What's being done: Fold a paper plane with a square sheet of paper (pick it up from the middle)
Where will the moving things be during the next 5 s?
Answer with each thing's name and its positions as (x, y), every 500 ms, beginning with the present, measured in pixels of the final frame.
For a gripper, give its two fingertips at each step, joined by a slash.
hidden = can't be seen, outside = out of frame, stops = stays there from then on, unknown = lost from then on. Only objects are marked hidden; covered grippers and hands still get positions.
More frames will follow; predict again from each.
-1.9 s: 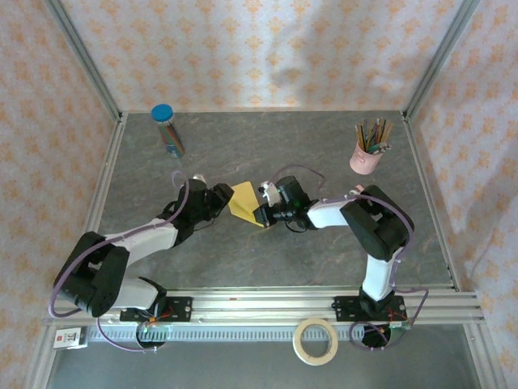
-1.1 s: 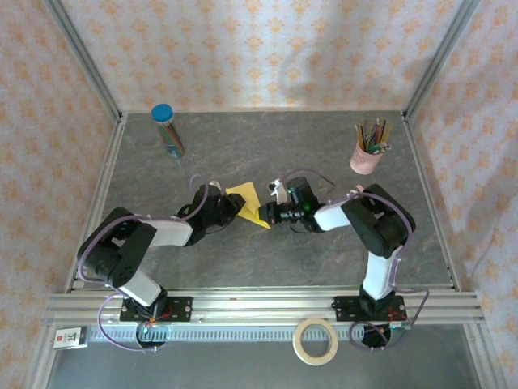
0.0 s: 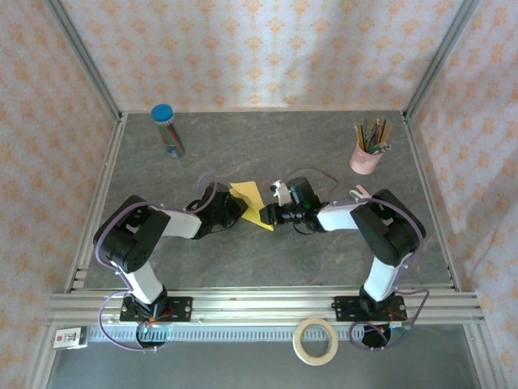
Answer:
robot's right gripper: (259, 216)/(264, 214) (257, 213)/(267, 208) (253, 217)/(264, 210) (254, 216)/(262, 211) (257, 216)/(260, 214) (256, 215)/(257, 214) (254, 218)/(255, 217) (255, 220)/(256, 219) (254, 220)/(256, 219) (253, 220)/(256, 219) (255, 223)/(259, 222)

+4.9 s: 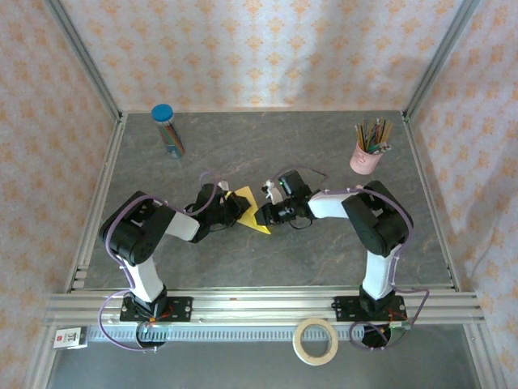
robot's right gripper: (254, 222)/(258, 221) (259, 225)/(261, 224) (261, 225)/(262, 225) (264, 227)/(266, 227) (265, 227)/(267, 227) (266, 226)/(267, 226) (266, 227)/(267, 226) (266, 226)/(267, 226) (265, 227)/(268, 227) (261, 214)/(271, 214) (257, 210)/(267, 210)

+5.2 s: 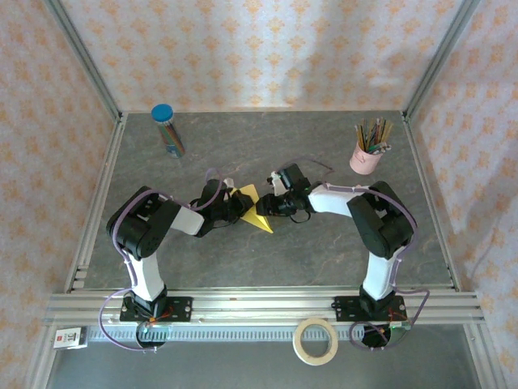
robot's right gripper: (257, 212)/(267, 212) (260, 213)/(267, 212) (262, 213)/(267, 212) (262, 213)/(267, 213) (262, 214)/(267, 213) (263, 215)/(268, 214) (263, 214)/(268, 214) (266, 200)/(275, 201) (260, 211)/(261, 211) (259, 217)/(260, 217) (260, 219)/(261, 219)

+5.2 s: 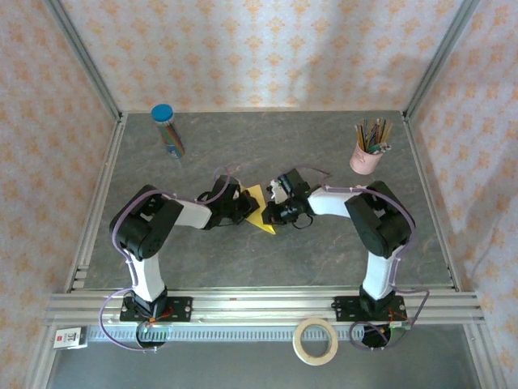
robot's right gripper: (263, 223)/(264, 223) (265, 226)/(267, 226) (265, 228)/(267, 228) (267, 231)/(269, 231) (273, 236)/(274, 236) (270, 224)/(272, 224) (263, 225)/(264, 225) (268, 228)/(269, 228) (277, 236)/(277, 236) (265, 221)/(265, 221) (267, 228)/(267, 228)

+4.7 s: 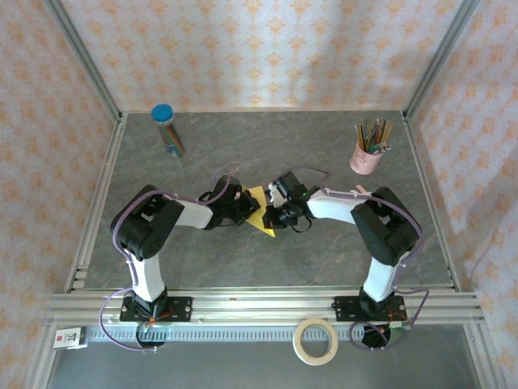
robot's left gripper: (258, 208)/(258, 208) (258, 208)/(258, 207) (259, 207)/(259, 207) (259, 207)/(259, 207) (259, 206)/(260, 205) (262, 203)/(263, 202) (259, 206)/(260, 206) (243, 192)/(244, 191) (235, 181)/(236, 181) (231, 171)/(234, 169) (211, 197)/(226, 185)
robot's right gripper: (265, 226)/(265, 226) (269, 231)/(269, 231) (276, 237)/(276, 237) (268, 222)/(268, 222) (268, 223)/(268, 223) (268, 223)/(268, 223) (270, 224)/(270, 224) (270, 225)/(270, 225) (269, 223)/(269, 223) (261, 212)/(266, 212) (263, 188)/(272, 188)

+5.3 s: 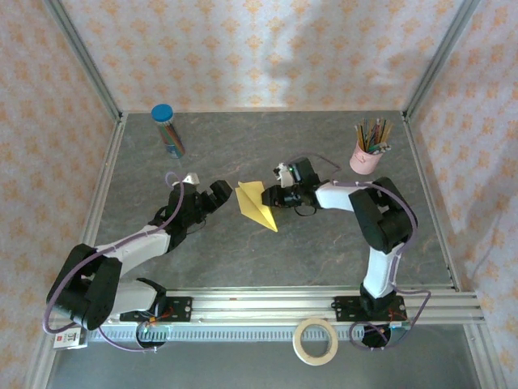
yellow paper plane: (255, 203) (252, 189) (247, 180) (243, 174) (244, 174) (238, 168) (229, 166) (230, 175) (230, 183) (232, 190) (233, 191)
robot's left gripper: (212, 201)/(228, 187) (222, 192)/(235, 181) (239, 182)/(244, 176) (249, 181)/(252, 178) (250, 180)/(251, 179) (247, 178)/(248, 178) (226, 176)/(226, 176) (224, 196)/(224, 196) (231, 203)/(233, 204) (229, 203)/(235, 205) (243, 205)/(252, 207)
robot's right gripper: (261, 201)/(267, 201) (257, 189)/(257, 189) (251, 170)/(251, 170) (249, 169)/(249, 169) (250, 167)/(252, 169) (277, 148)/(283, 151) (293, 151)/(301, 155) (298, 154)/(308, 159) (299, 156)/(308, 161) (296, 158)/(305, 164) (295, 161)/(304, 166)

